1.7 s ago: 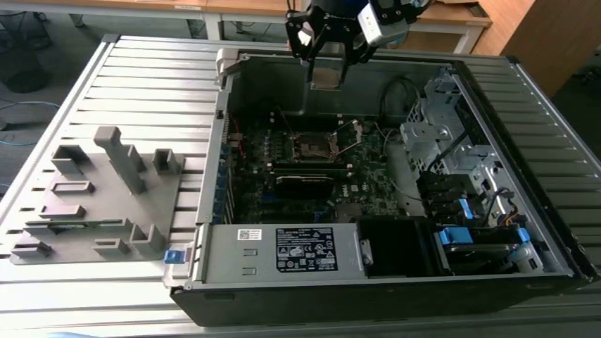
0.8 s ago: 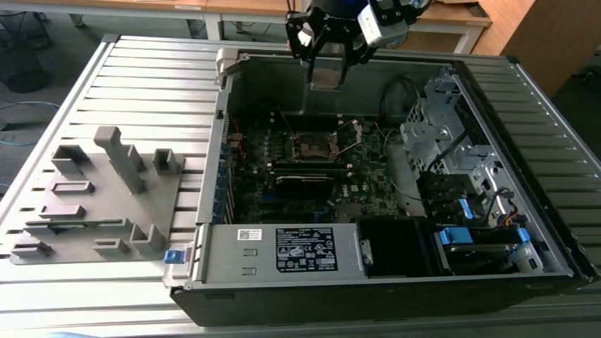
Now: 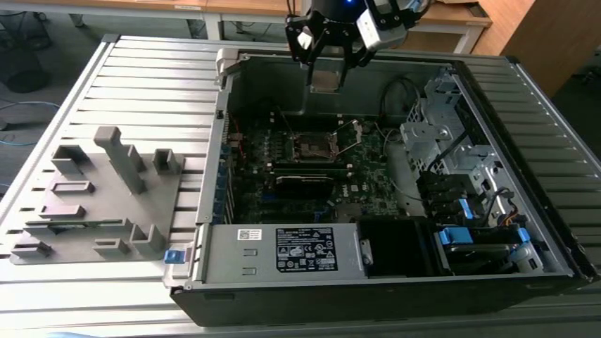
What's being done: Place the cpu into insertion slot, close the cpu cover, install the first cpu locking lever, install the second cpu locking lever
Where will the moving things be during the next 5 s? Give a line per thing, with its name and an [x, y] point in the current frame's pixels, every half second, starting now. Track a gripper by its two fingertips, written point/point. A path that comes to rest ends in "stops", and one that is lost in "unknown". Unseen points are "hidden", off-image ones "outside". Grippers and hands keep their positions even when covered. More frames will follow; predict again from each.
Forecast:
square CPU chip: [325, 82] [324, 85] [323, 88] [323, 89] [323, 90] [323, 91] [323, 93] [322, 95] stops
gripper: [339, 84]/[312, 83] [338, 87]/[312, 86] [337, 90]/[311, 89] [337, 92]/[311, 92] [337, 92]/[311, 92] [337, 93]/[311, 92] [336, 95]/[311, 94] stops

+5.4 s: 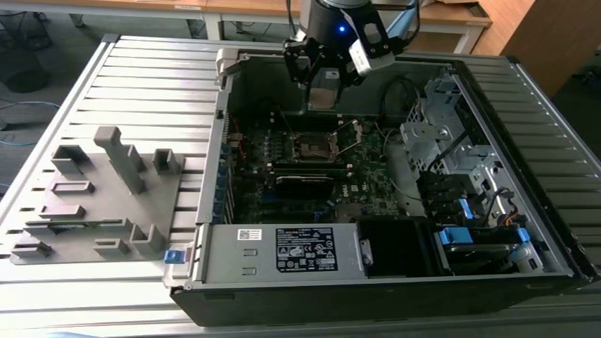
square CPU chip: [321, 99] [320, 101] [319, 106] [318, 109] [318, 111] [318, 113] [318, 115] [317, 117] [317, 119] stops
gripper: [335, 100]/[310, 100] [335, 103]/[310, 102] [333, 107]/[309, 107] [332, 111]/[307, 110] [332, 111]/[307, 111] [331, 112]/[307, 112] [331, 115]/[307, 115] [331, 118]/[307, 118] stops

